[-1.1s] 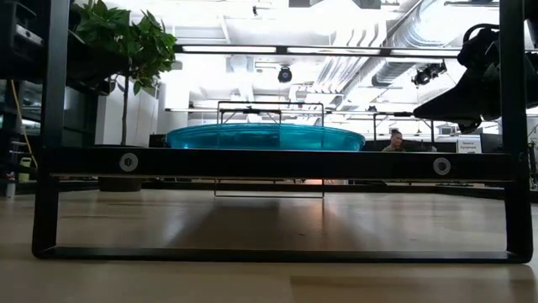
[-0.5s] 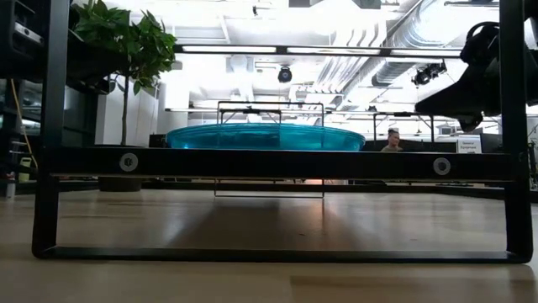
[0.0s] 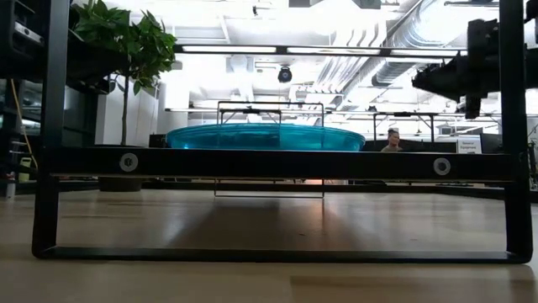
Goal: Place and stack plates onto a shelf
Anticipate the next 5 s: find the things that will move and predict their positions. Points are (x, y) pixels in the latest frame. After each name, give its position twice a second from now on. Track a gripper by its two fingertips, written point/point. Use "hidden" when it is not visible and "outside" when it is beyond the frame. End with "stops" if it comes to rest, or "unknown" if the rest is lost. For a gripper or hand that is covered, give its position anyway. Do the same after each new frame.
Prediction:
robot's right gripper: (414, 85)/(414, 86) (415, 91)/(415, 91) (415, 91)/(415, 91) (423, 72)/(423, 72) (422, 76)/(422, 76) stops

